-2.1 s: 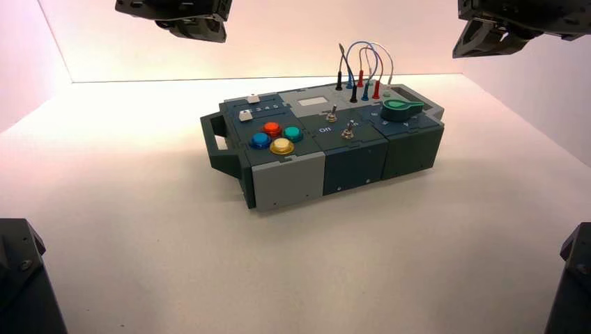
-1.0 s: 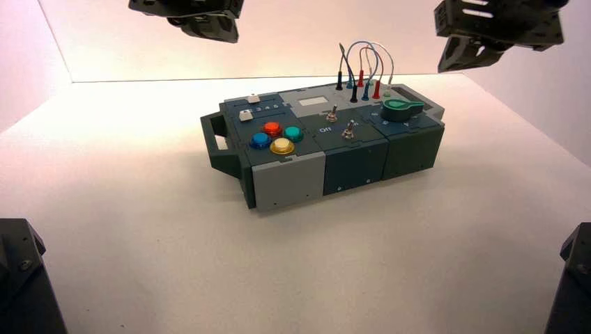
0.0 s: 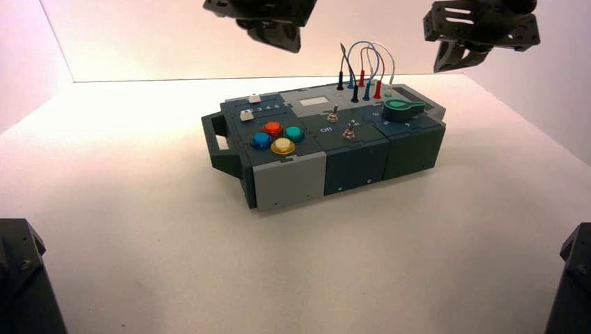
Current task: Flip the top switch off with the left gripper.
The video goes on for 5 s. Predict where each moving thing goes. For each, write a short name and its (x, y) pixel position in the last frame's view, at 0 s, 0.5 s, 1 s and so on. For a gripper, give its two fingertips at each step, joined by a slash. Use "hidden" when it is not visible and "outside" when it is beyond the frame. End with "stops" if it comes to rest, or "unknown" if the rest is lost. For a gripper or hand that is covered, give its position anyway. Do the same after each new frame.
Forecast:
robot's left gripper: (301, 47)/(301, 47) (328, 65)/(329, 65) (351, 87)/(351, 87) (350, 96)/(350, 96) (351, 96)/(351, 96) (350, 97)/(350, 97) (351, 106)/(351, 106) (350, 102)/(350, 102) (342, 104)/(342, 104) (330, 113)/(330, 113) (328, 106)/(329, 106)
robot's right gripper: (440, 65)/(441, 65) (437, 79)/(438, 79) (435, 80)/(435, 80) (429, 85)/(430, 85) (415, 88)/(415, 88) (411, 96)/(411, 96) stops

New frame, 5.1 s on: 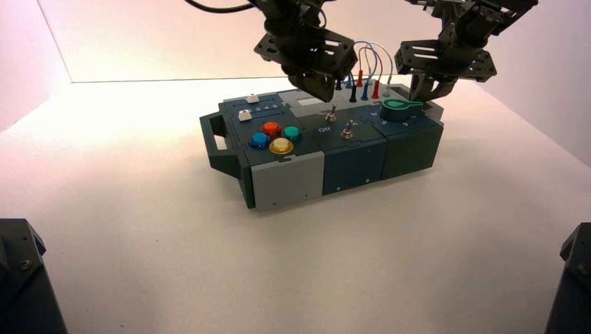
robot's left gripper: (333, 99)/(333, 99) (347, 101)/(348, 101) (348, 114)/(348, 114) (348, 109)/(349, 109) (346, 97)/(347, 97) (346, 101)/(346, 102) (344, 105)/(344, 105) (342, 105)/(342, 105) stops

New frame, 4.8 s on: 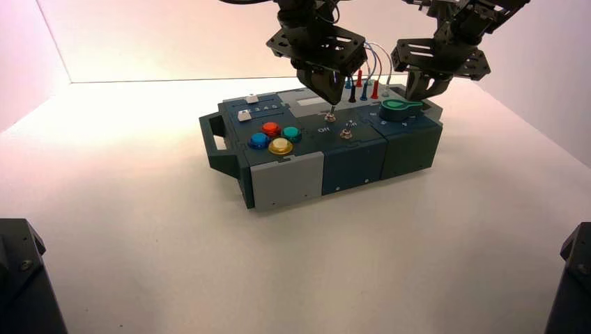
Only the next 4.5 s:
robot's left gripper: (339, 103)/(339, 103) (315, 117)/(315, 117) (309, 116)/(309, 116) (325, 79)/(325, 79) (284, 29)/(284, 29) (268, 23)/(268, 23) (236, 36)/(236, 36) (189, 40)/(190, 40) (183, 44)/(184, 44) (178, 45)/(178, 45)
robot's right gripper: (407, 100)/(408, 100) (408, 101)/(408, 101) (408, 101)/(408, 101) (408, 100)/(408, 100) (409, 100)/(409, 100) (411, 95)/(411, 95) (415, 79)/(415, 79) (440, 56)/(441, 56) (476, 55)/(476, 55) (479, 56)/(480, 56)

